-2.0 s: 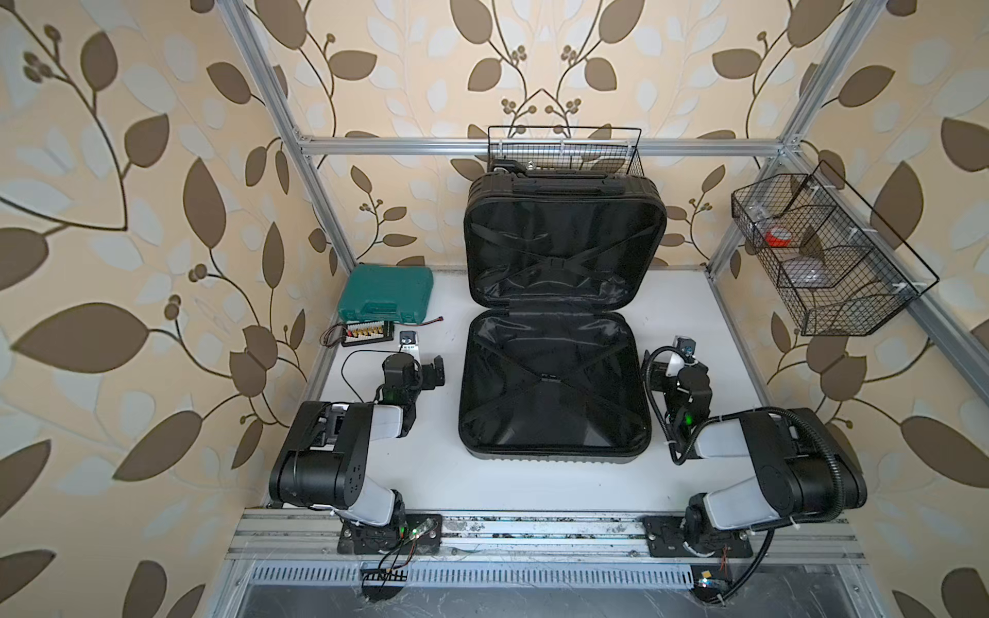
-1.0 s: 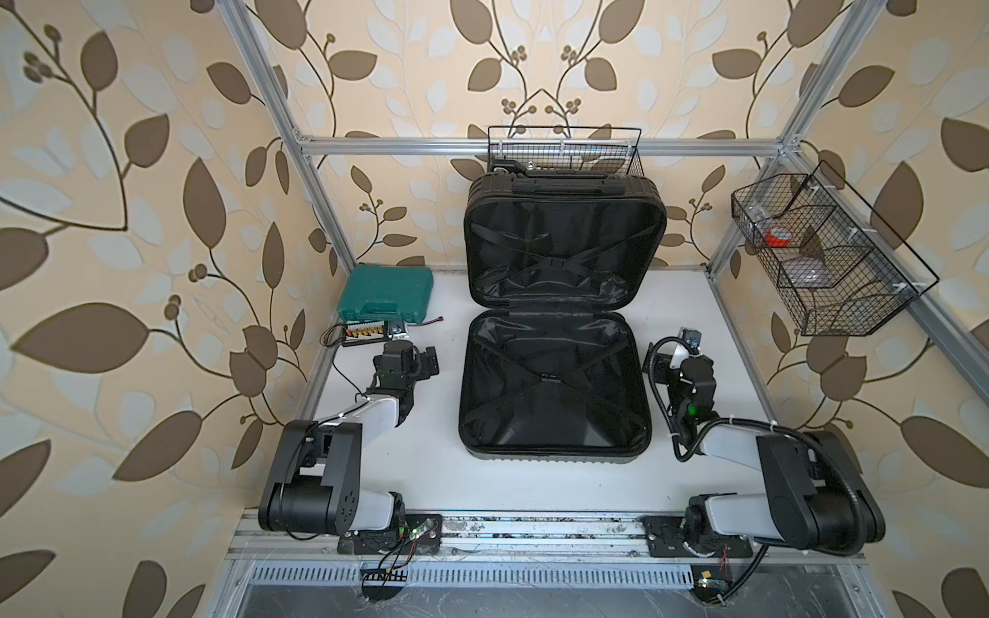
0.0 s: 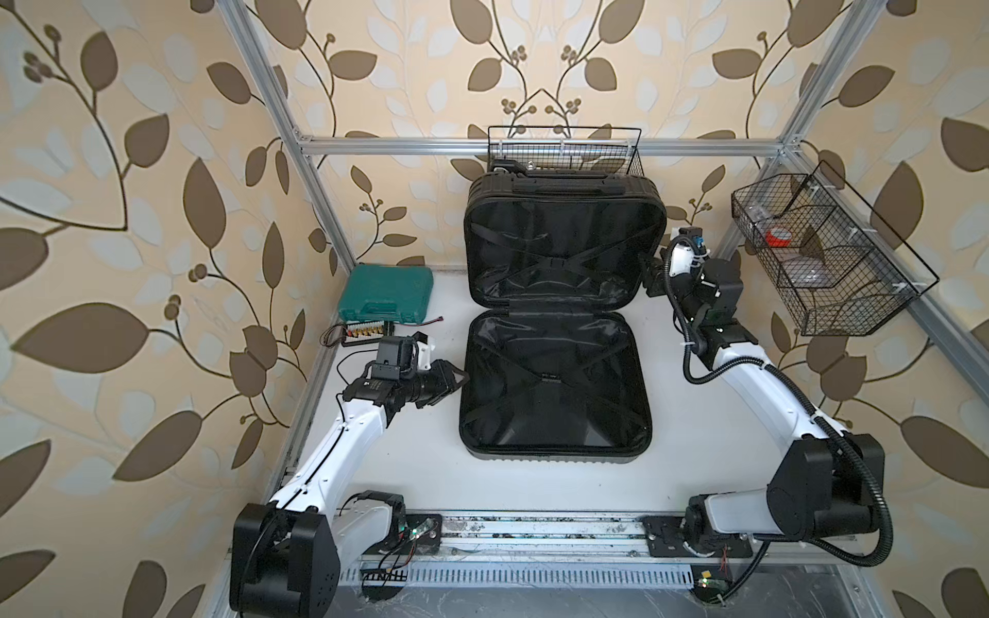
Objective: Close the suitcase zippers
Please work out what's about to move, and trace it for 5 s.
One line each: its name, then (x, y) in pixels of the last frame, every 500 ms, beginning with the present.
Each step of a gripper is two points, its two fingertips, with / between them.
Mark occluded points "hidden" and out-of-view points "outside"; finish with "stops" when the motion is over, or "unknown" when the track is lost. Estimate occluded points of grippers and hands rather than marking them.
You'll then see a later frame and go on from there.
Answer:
black hard-shell suitcase: (559, 317) (559, 317) (561, 317) (559, 320) (558, 352) (558, 339) (555, 343) (553, 343) (529, 338) stops
robot's left gripper: (456, 383)/(466, 377) (463, 388)/(469, 384) (466, 386)/(469, 384) (465, 378)/(466, 377) (464, 372)/(466, 371) (458, 357)/(459, 356) (426, 345)/(454, 334) (442, 354)/(473, 345) (463, 369)/(498, 354) (478, 386)/(503, 366) (491, 384)/(507, 369)
robot's right gripper: (641, 254)/(659, 251) (643, 247)/(661, 245) (651, 241)/(655, 240) (656, 257)/(656, 257) (647, 326)/(655, 325) (655, 375)/(673, 378) (670, 375)/(691, 384) (647, 374)/(668, 379) (612, 383)/(632, 382) (599, 387)/(619, 384) (617, 356)/(640, 353)

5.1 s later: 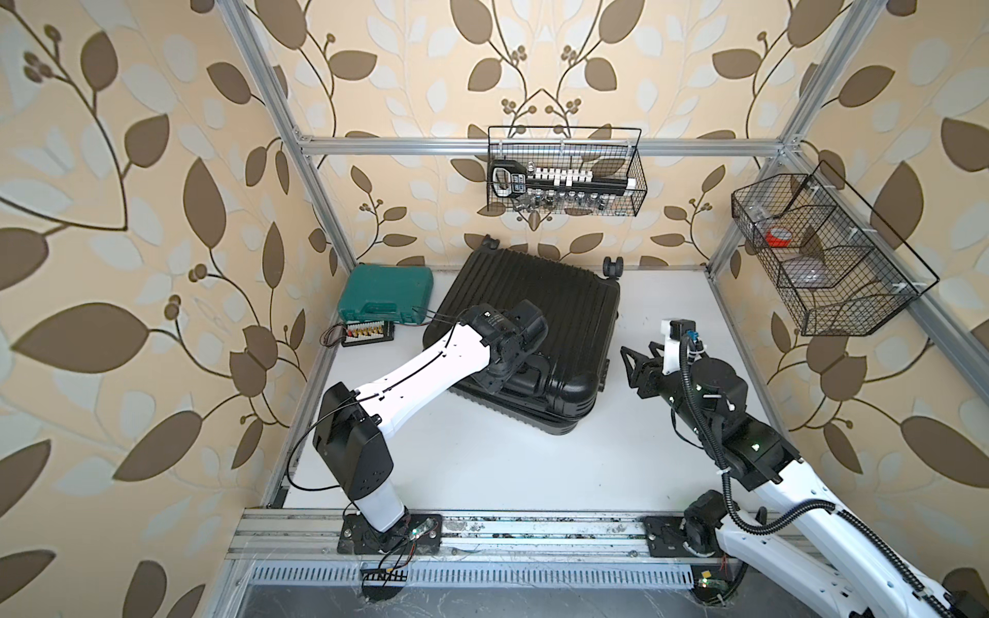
black hard-shell suitcase: (527, 335) (557, 341) (570, 360) (569, 362) (557, 353) (540, 340) (525, 327) (519, 321) stops
robot's left gripper: (491, 381)/(503, 369) (487, 348)/(501, 344) (491, 322)/(505, 324) (492, 329)/(508, 332) (484, 315)/(494, 317) (459, 297)/(469, 298) (447, 291)/(457, 291) stops
robot's right gripper: (623, 349)/(647, 345) (630, 347)/(656, 343) (629, 348)/(656, 344) (620, 351)/(645, 347) (631, 345)/(657, 343) (638, 366)/(663, 368) (618, 396)/(634, 395) (599, 397)/(609, 393) (589, 390)/(597, 385) (585, 385)/(590, 382) (588, 382)/(592, 380)

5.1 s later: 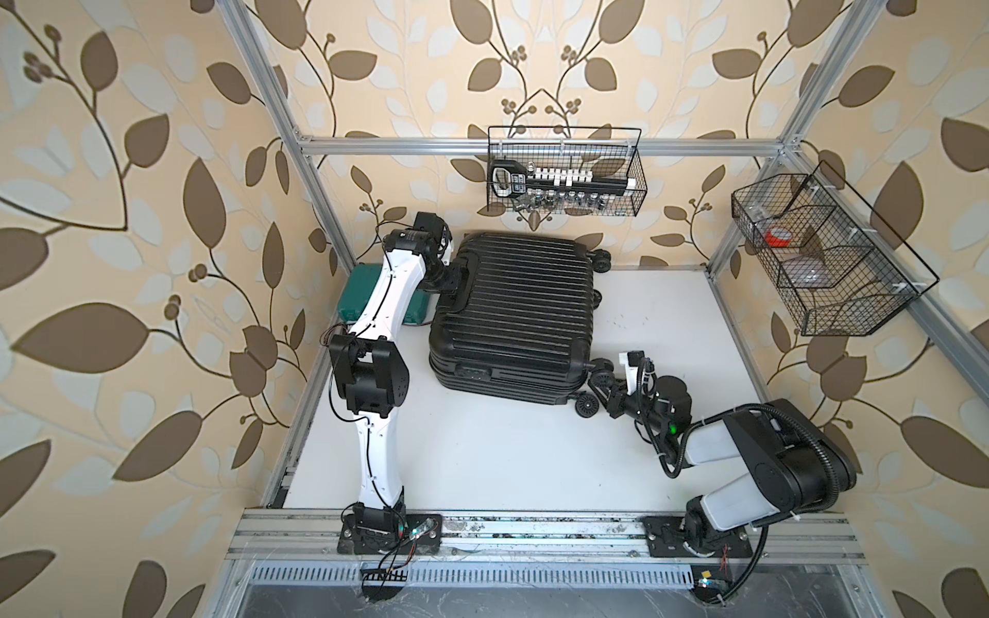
robot's left gripper: (443, 290)/(453, 290) (443, 290)/(453, 290) (443, 290)/(453, 290) (438, 280)/(460, 280) (480, 297)/(509, 318) (534, 331)/(540, 374) (546, 327)/(554, 366) (552, 321)/(561, 356) (543, 314)/(561, 350) (442, 265)/(478, 268) (447, 288)/(479, 287)
robot's right gripper: (589, 381)/(593, 379) (583, 385)/(588, 383) (578, 380)/(581, 378) (578, 381)/(578, 381) (579, 383)/(579, 383) (579, 386)/(579, 386) (581, 392)/(581, 392) (579, 393)/(579, 393) (579, 397)/(579, 397) (583, 395)/(591, 392) (583, 390)/(594, 384)

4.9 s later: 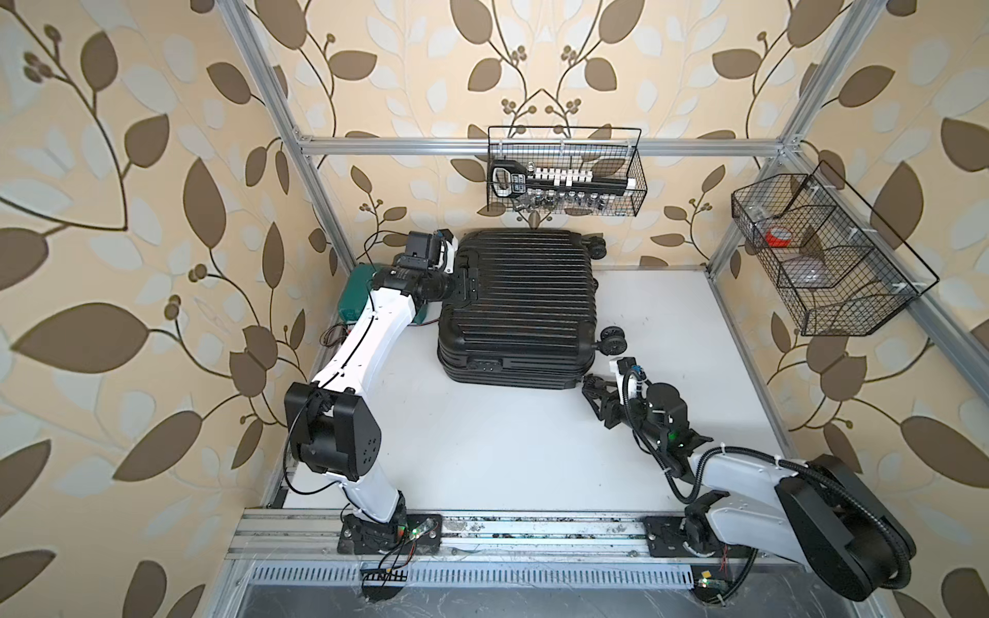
robot's left gripper: (446, 287)/(478, 286) (448, 291)/(479, 289) (448, 293)/(479, 291) (445, 288)/(473, 284) (446, 288)/(464, 284) (449, 294)/(460, 291) (446, 304)/(457, 300) (444, 302)/(455, 299) (443, 301)/(455, 298) (443, 301)/(455, 298) (441, 317)/(453, 313)
robot's right gripper: (584, 389)/(595, 383) (579, 386)/(587, 382) (577, 384)/(582, 381) (578, 379)/(578, 379) (578, 379)/(578, 379) (579, 379)/(579, 379) (582, 385)/(582, 385) (583, 392)/(583, 392) (580, 398)/(580, 398) stops

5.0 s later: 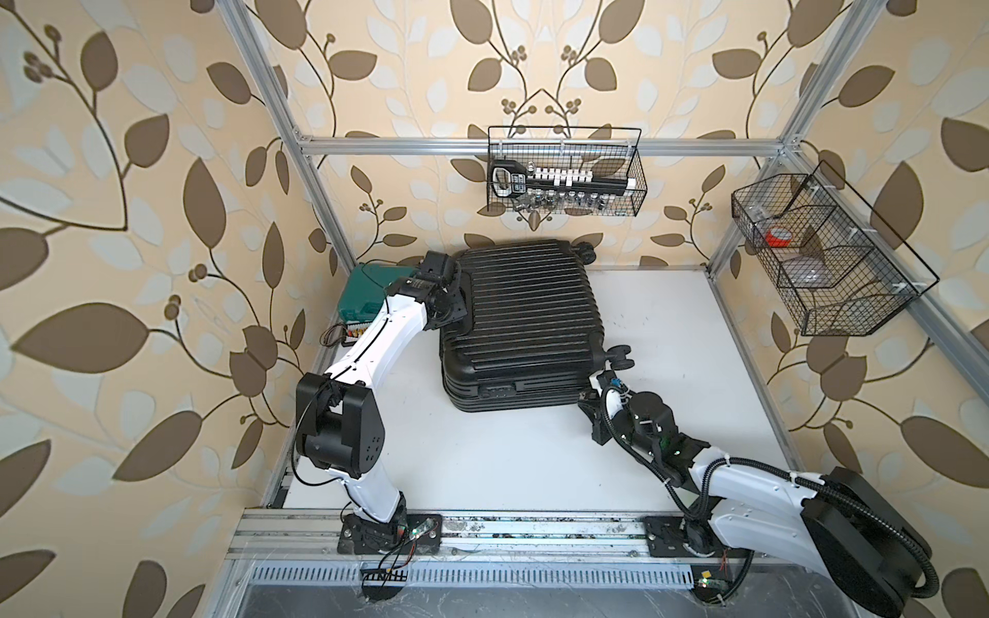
black hard-shell suitcase: (522, 324) (524, 322) (535, 323) (542, 324) (544, 325) (547, 326) (555, 323) (564, 312) stops
robot's left gripper: (441, 316)/(452, 312) (443, 320)/(453, 315) (455, 326)/(465, 321) (468, 333)/(478, 326) (471, 335)/(480, 328) (471, 337)/(486, 323) (477, 290)/(506, 292) (499, 317)/(509, 327) (508, 312)/(512, 337) (517, 326)/(513, 349) (531, 346)/(526, 359)
robot's right gripper: (579, 402)/(579, 402) (580, 394)/(580, 394) (567, 400)/(567, 400) (546, 413)/(546, 413) (532, 422)/(532, 421) (532, 425)/(532, 425) (564, 416)/(564, 416) (592, 395)/(592, 395) (595, 394)/(595, 394) (597, 394)/(597, 394) (606, 394)/(606, 394)

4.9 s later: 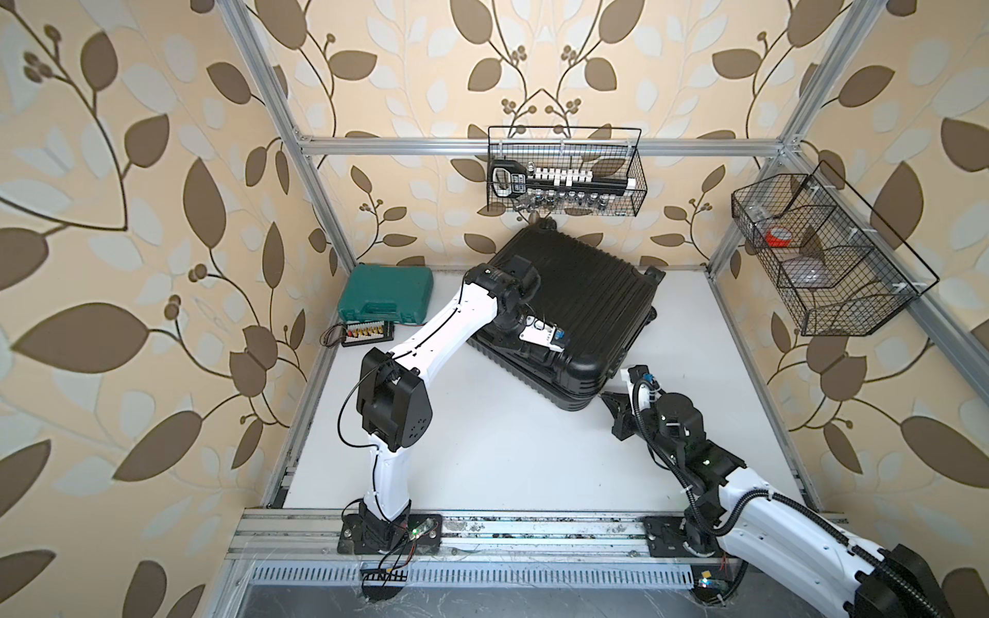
robot's left gripper: (529, 342)/(524, 355) (526, 347)/(521, 364) (523, 348)/(518, 358) (521, 347)/(517, 358) (522, 345)/(517, 356) (525, 343)/(520, 354) (531, 346)/(528, 357) (551, 352)/(550, 364) (569, 353)/(572, 364) stops
robot's right gripper: (603, 395)/(603, 395) (608, 394)/(608, 394) (608, 394)/(608, 394) (607, 399)/(607, 398) (604, 403)/(604, 403) (594, 411)/(594, 411) (587, 411)/(587, 411) (585, 406)/(585, 406) (590, 399)/(590, 399) (581, 408)/(592, 402) (588, 407)/(600, 402)

